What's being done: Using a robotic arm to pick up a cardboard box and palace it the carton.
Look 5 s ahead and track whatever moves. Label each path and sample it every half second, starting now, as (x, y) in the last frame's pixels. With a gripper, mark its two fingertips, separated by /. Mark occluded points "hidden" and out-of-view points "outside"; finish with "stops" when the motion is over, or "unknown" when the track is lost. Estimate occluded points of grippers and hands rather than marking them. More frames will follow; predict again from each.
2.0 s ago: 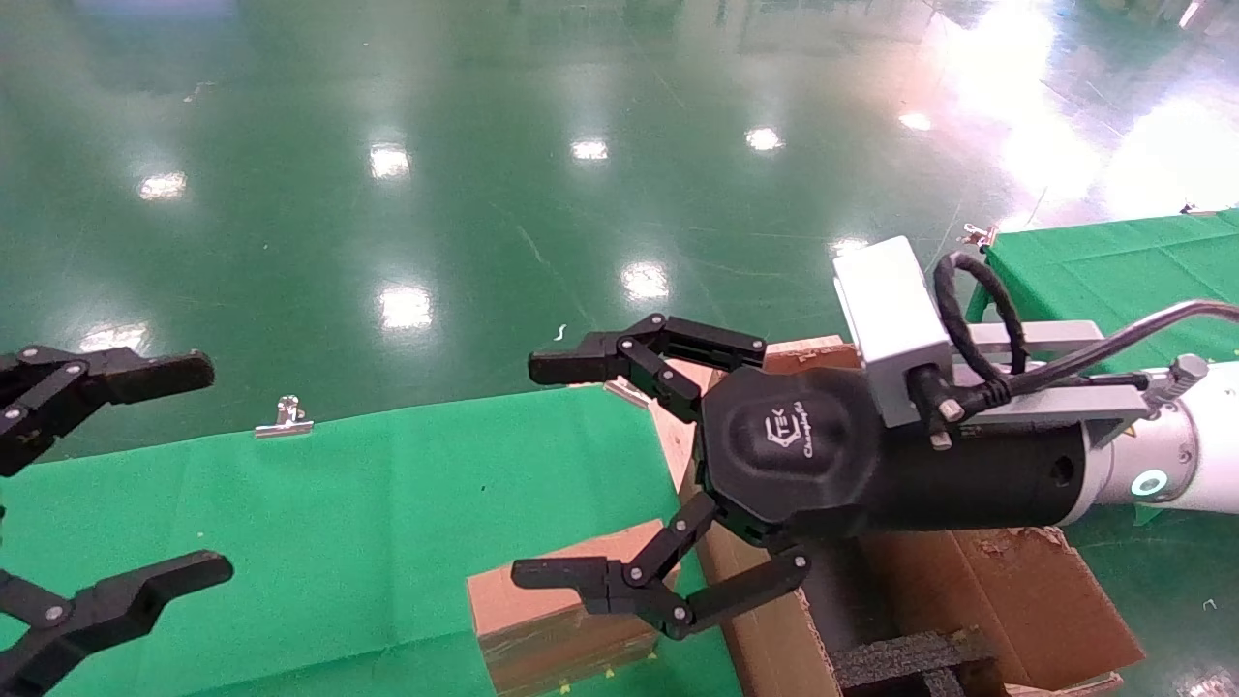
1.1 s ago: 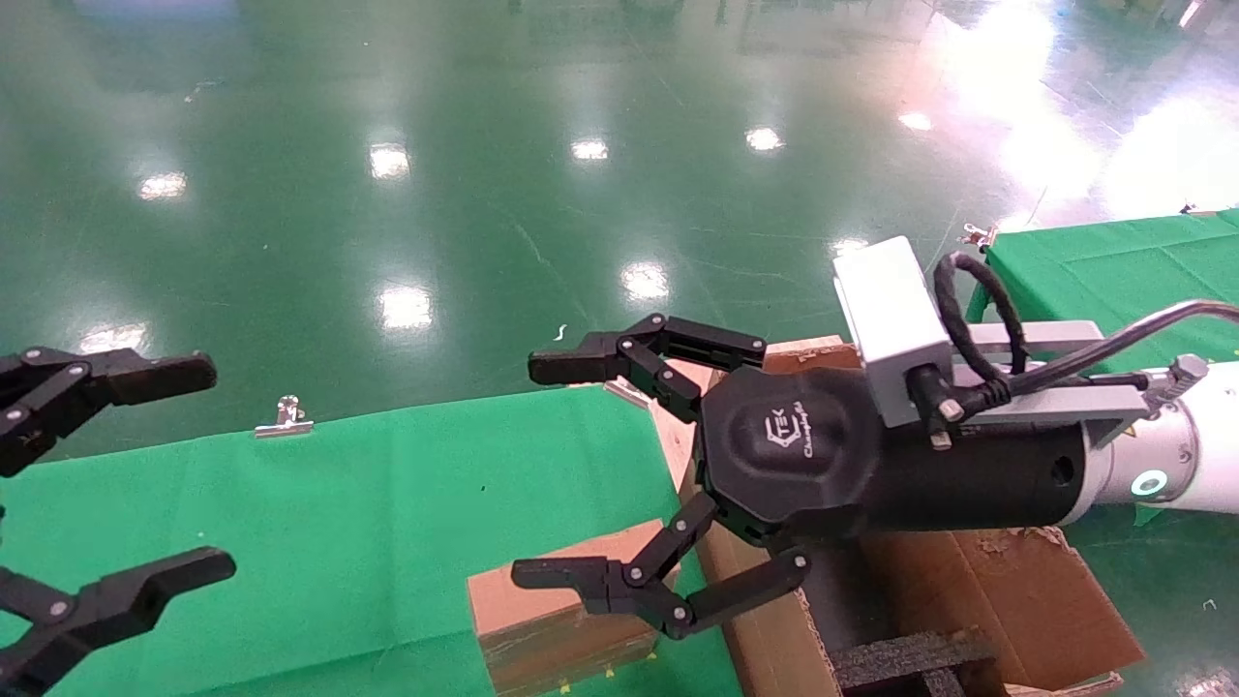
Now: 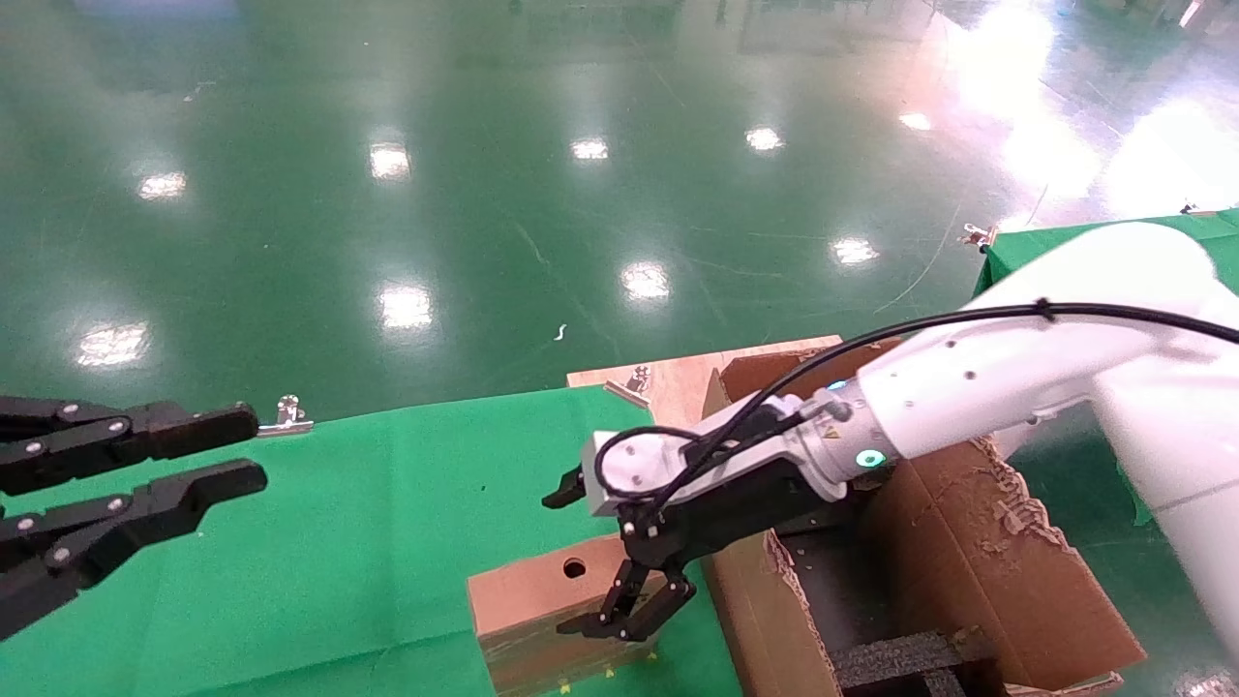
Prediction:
small cardboard box: (575, 608) (575, 608) (575, 608) (575, 608) (573, 597) (563, 509) (614, 367) (800, 389) (921, 427) (943, 487) (953, 496)
robot's left gripper: (66, 566)/(57, 499) (68, 538)/(66, 522) (68, 538)/(65, 520) (64, 570)/(54, 495) (40, 621)/(23, 466) (19, 652)/(0, 453) stops
robot's right gripper: (548, 635)/(533, 535) (580, 639)/(548, 551) (587, 638)/(553, 555) (579, 633)/(552, 565) (566, 616)/(553, 582) (552, 495)/(545, 474) (614, 354)/(610, 332) (807, 340)/(807, 319) (934, 444)/(936, 425) (945, 493)/(947, 475) (935, 481)/(940, 465)

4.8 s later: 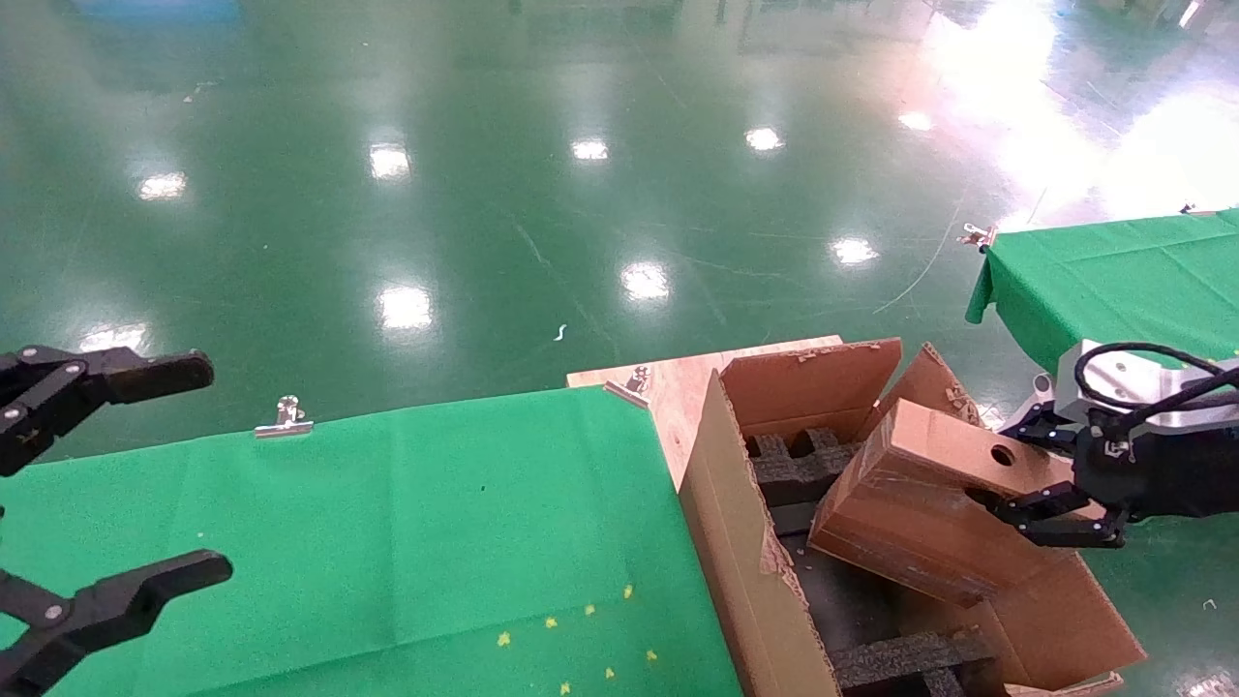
small cardboard box: (949, 503) (959, 486) (971, 477) (982, 497) (977, 510) (964, 526) (954, 534) (946, 527) (947, 520) (945, 529) (939, 546)
robot's right gripper: (940, 490)/(943, 472) (932, 462)/(942, 451) (952, 458)/(966, 452) (958, 468)/(973, 465) (955, 482)/(970, 478) (942, 501)/(954, 497) (927, 515)/(937, 512) (917, 500)/(926, 497) (924, 478)/(934, 475) (921, 502)/(930, 499) (910, 526)/(918, 523)

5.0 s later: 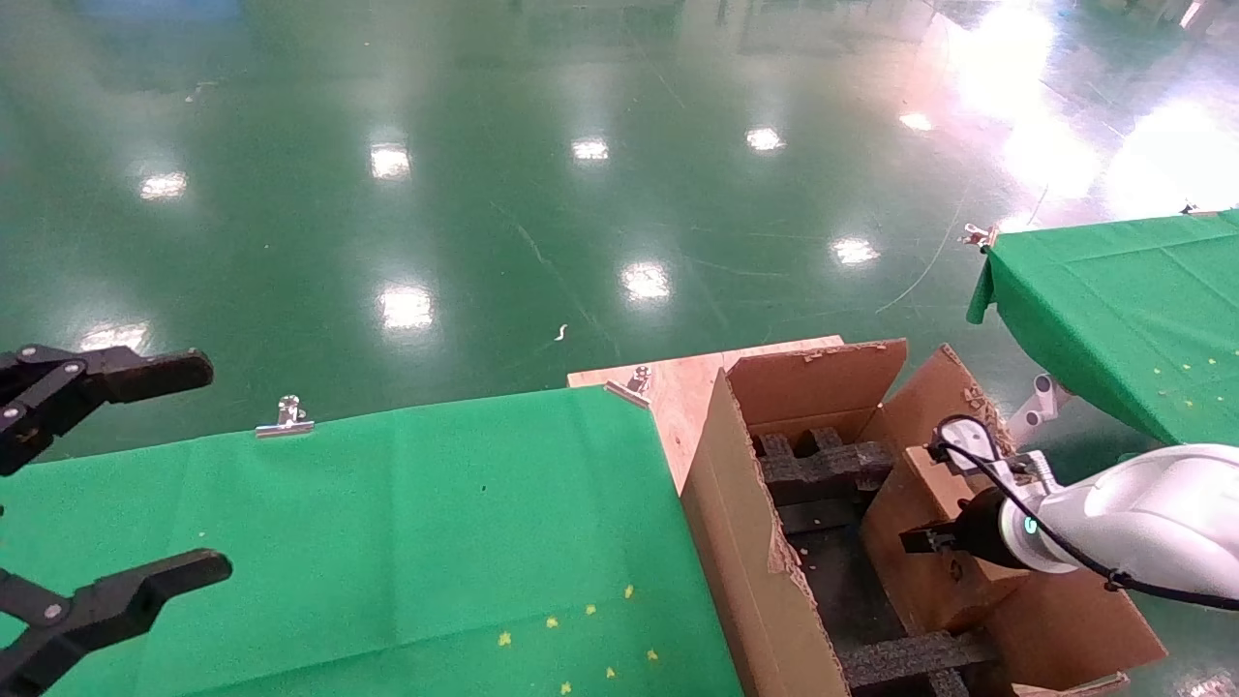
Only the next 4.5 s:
small cardboard box: (939, 546) (929, 558) (925, 559) (920, 558) (898, 565) stops
robot's right gripper: (910, 526)/(918, 523) (895, 553)/(904, 549) (890, 558)/(899, 554) (884, 543)/(904, 535) (864, 505)/(906, 487) (786, 388)/(840, 359) (729, 341)/(786, 308) (712, 367)/(766, 332) (644, 429)/(690, 382) (572, 485)/(608, 417)

